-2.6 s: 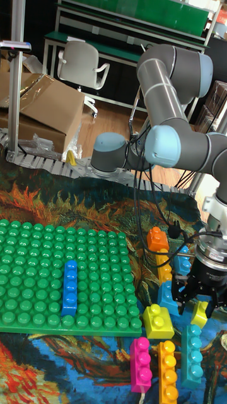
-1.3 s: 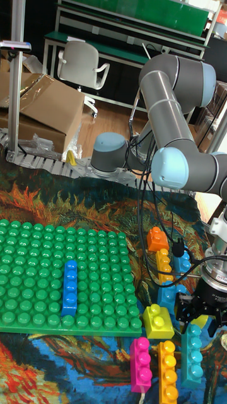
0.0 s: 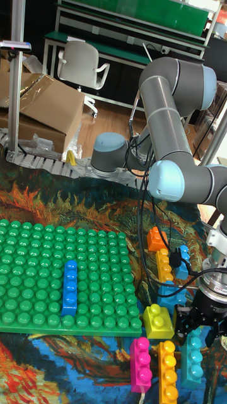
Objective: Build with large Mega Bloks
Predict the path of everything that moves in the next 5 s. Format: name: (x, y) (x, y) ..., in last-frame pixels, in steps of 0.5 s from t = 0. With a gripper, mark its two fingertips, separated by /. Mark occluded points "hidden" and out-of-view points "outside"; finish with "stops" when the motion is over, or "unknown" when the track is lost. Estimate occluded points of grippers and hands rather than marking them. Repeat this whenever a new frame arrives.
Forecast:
teal four-stud block: (192, 356) (194, 353) (197, 348) (200, 335) (200, 324) (195, 316) (191, 309) (180, 304) (159, 300) (138, 295) (123, 290)
black two-finger gripper: (182, 345)/(208, 347) (186, 343)/(206, 345) (190, 340)/(206, 341) (192, 327)/(208, 328) (192, 317)/(208, 318) (188, 309)/(204, 310) (183, 302)/(199, 303) (173, 297)/(189, 298) (151, 292)/(167, 293) (130, 287)/(146, 288) (116, 282)/(132, 283)

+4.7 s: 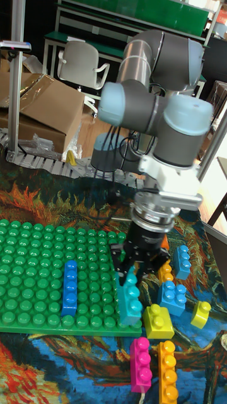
teal four-stud block: (129, 293) (117, 287) (102, 280) (87, 268) (79, 265) (76, 267) (75, 270) (74, 272) (74, 274) (74, 276) (74, 278)
black two-finger gripper: (122, 285)/(138, 286) (110, 279)/(126, 281) (95, 272)/(112, 274) (79, 261)/(96, 262) (71, 258)/(88, 259) (69, 260)/(85, 261) (67, 262)/(84, 263) (67, 265)/(83, 265) (67, 267)/(83, 268) (66, 269)/(83, 269) (67, 270)/(83, 270)

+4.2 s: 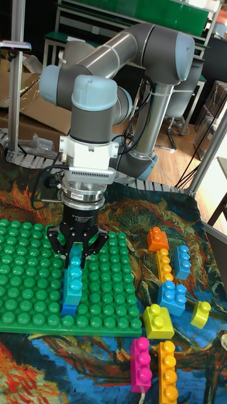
teal four-stud block: (73, 275) (74, 277) (74, 278) (74, 279) (73, 279) (72, 280) stops
black two-finger gripper: (66, 268)/(83, 269) (67, 269)/(83, 270) (67, 271)/(83, 271) (66, 271)/(84, 271) (63, 271)/(84, 270) (61, 270)/(84, 269) (65, 265)/(82, 265) (69, 261)/(81, 262) (71, 265)/(79, 265) (73, 268)/(78, 268) (74, 270)/(77, 270)

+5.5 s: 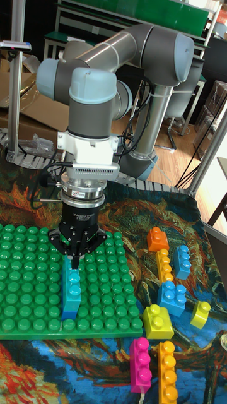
black two-finger gripper: (73, 268)/(76, 268) (72, 271)/(75, 271) (71, 271)/(74, 271) (71, 269)/(74, 269) (80, 266)/(83, 266) (90, 261)/(93, 261) (100, 257)/(103, 257) (108, 259)/(121, 258) (114, 262)/(142, 261) (126, 263)/(158, 263) (142, 264)/(172, 265)

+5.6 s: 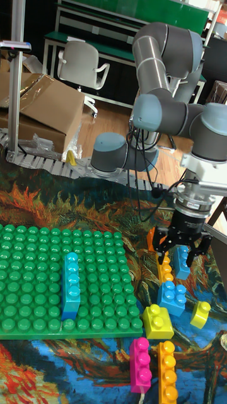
light blue three-stud block: (182, 262) (182, 262) (182, 262) (182, 262) (182, 262) (182, 262) (182, 262) (182, 262) (184, 261) (187, 259) (188, 254)
black two-finger gripper: (160, 264)/(189, 267) (170, 263)/(197, 266) (175, 261)/(201, 264) (176, 257)/(201, 260) (177, 253)/(201, 256) (178, 252)/(201, 254) (177, 255)/(199, 257) (177, 257)/(198, 260) (178, 259)/(196, 261) (183, 257)/(196, 259) (184, 252)/(195, 254)

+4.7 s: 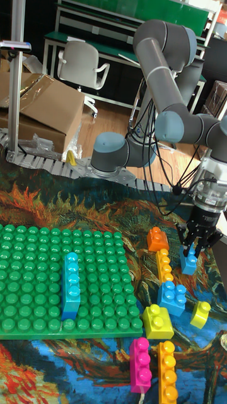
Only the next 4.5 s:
light blue three-stud block: (189, 258) (187, 252) (186, 247) (174, 244) (163, 243) (153, 247) (143, 251) (132, 254) (122, 258) (114, 260)
black two-finger gripper: (185, 256)/(196, 258) (183, 250)/(195, 251) (182, 245)/(194, 246) (171, 242)/(182, 243) (160, 241)/(171, 241) (149, 245)/(161, 245) (139, 248)/(151, 249) (129, 252)/(141, 253) (118, 255)/(130, 256) (110, 258)/(122, 259)

